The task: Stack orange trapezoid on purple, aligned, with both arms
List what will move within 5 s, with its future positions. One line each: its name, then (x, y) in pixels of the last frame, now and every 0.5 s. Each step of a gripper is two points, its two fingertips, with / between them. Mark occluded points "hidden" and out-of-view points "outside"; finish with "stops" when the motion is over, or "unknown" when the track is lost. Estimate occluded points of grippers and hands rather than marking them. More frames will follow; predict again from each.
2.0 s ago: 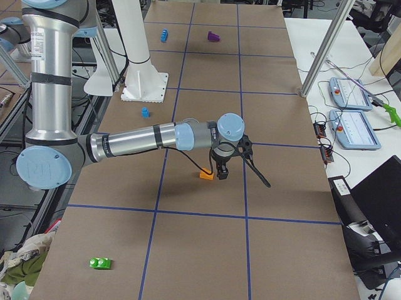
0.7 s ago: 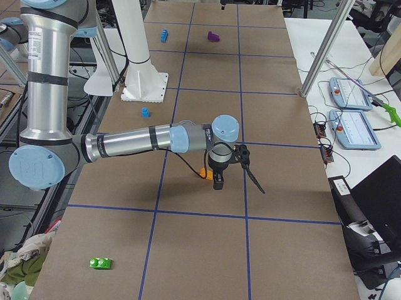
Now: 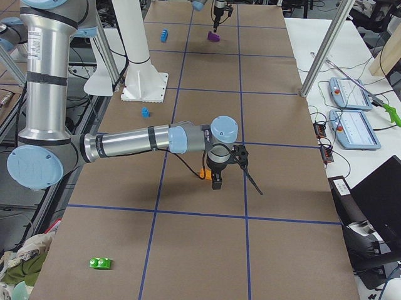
purple trapezoid block: (214, 37) (214, 38) (214, 39) (213, 50) (212, 63) (213, 71) (214, 79) (215, 87) stops
robot's left gripper: (216, 27)/(214, 33) (212, 34)/(209, 39) (210, 38)/(209, 40) (215, 42)/(214, 44) (208, 63)/(208, 65) (208, 83)/(208, 86) (208, 88)/(208, 92) (211, 87)/(211, 90) (210, 87)/(210, 91) (211, 84)/(211, 90) (214, 78)/(214, 86)
robot's right gripper: (212, 167)/(215, 187) (212, 167)/(214, 186) (212, 164)/(214, 184) (212, 163)/(214, 182) (211, 157)/(214, 175) (211, 151)/(213, 169) (210, 151)/(213, 168) (210, 151)/(212, 169) (208, 153)/(210, 170) (206, 154)/(208, 171) (206, 157)/(207, 173)

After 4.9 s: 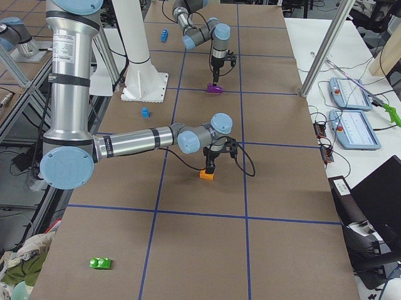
orange trapezoid block: (207, 174) (207, 174) (207, 171) (208, 166) (210, 135) (213, 95) (212, 84) (211, 78) (211, 80) (211, 82) (211, 84)
robot's left gripper: (214, 78)/(214, 86) (214, 77)/(214, 86) (214, 77)/(214, 86) (215, 77)/(215, 85) (216, 70)/(215, 78) (212, 52)/(211, 60) (212, 46)/(210, 53) stops
robot's right gripper: (206, 156)/(207, 172) (207, 160)/(206, 175) (205, 168)/(204, 182) (204, 168)/(204, 174) (215, 133)/(215, 139) (212, 93)/(211, 98) (206, 78)/(205, 82) (207, 79)/(207, 82) (209, 82)/(209, 85) stops

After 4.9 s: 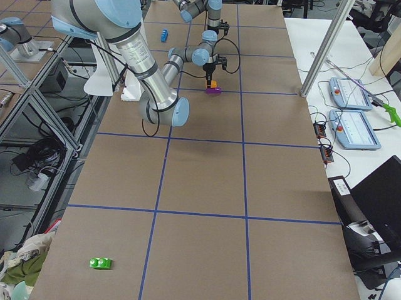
robot's left gripper: (212, 46)/(210, 53) (212, 46)/(210, 53) (212, 46)/(210, 53) (212, 46)/(210, 54) (212, 46)/(210, 54) (212, 45)/(210, 52) (215, 37)/(212, 44) (224, 18)/(220, 24) (221, 7)/(216, 12) (223, 3)/(220, 8) (224, 2)/(221, 7)
robot's right gripper: (209, 85)/(209, 88) (208, 87)/(208, 90) (208, 87)/(208, 90) (208, 87)/(208, 91) (210, 79)/(209, 88) (213, 80)/(212, 92) (219, 109)/(215, 121) (223, 148)/(221, 165) (221, 169)/(222, 189) (218, 178)/(219, 199) (217, 179)/(219, 200)

